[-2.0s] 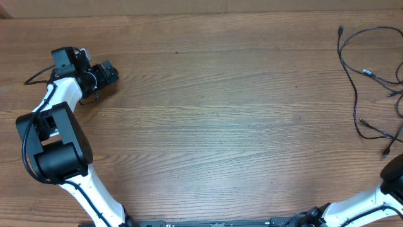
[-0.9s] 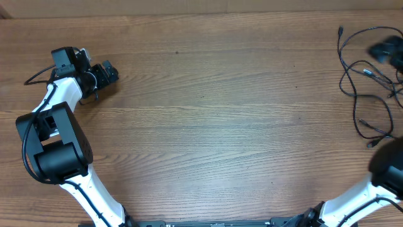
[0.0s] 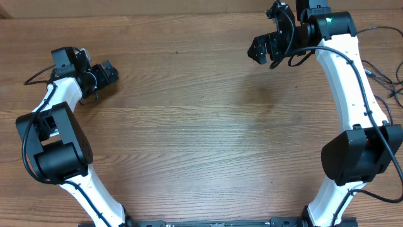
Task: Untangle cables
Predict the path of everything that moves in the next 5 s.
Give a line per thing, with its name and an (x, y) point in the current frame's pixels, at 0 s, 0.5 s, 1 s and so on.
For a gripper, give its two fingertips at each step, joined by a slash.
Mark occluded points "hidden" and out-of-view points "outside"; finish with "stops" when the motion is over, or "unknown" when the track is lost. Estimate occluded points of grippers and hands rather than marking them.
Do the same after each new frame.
robot's left gripper: (96, 85)/(117, 72) (96, 85)/(117, 72) (96, 85)/(117, 72) (96, 85)/(117, 72) (71, 53)/(97, 40) (73, 27)/(108, 19) (87, 42)/(125, 38) (90, 66)/(128, 62) (109, 88)/(146, 92) (126, 112)/(162, 128) (129, 128)/(162, 140)

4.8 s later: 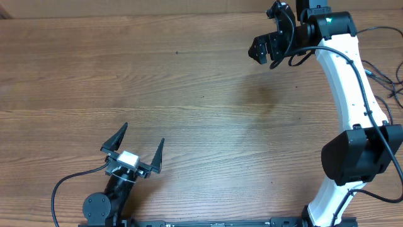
robot's left gripper: (129, 124)/(162, 138) (117, 132)/(150, 135) (111, 133)/(144, 133) stops
robot's right gripper: (251, 54)/(278, 47) (251, 54)/(278, 46) (251, 54)/(278, 46) (251, 54)/(278, 46) (251, 54)/(278, 46) (251, 54)/(278, 47) (251, 63)/(278, 56) (253, 62)/(281, 53) (252, 73)/(280, 60) (254, 95)/(283, 76) (257, 130)/(285, 111)

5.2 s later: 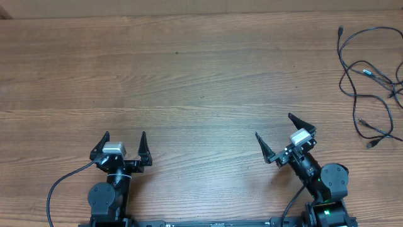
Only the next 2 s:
robot's right gripper: (258, 134)/(287, 115) (258, 141)/(287, 122) (269, 138)/(301, 123) (292, 127)/(328, 123) (296, 126)/(331, 125)

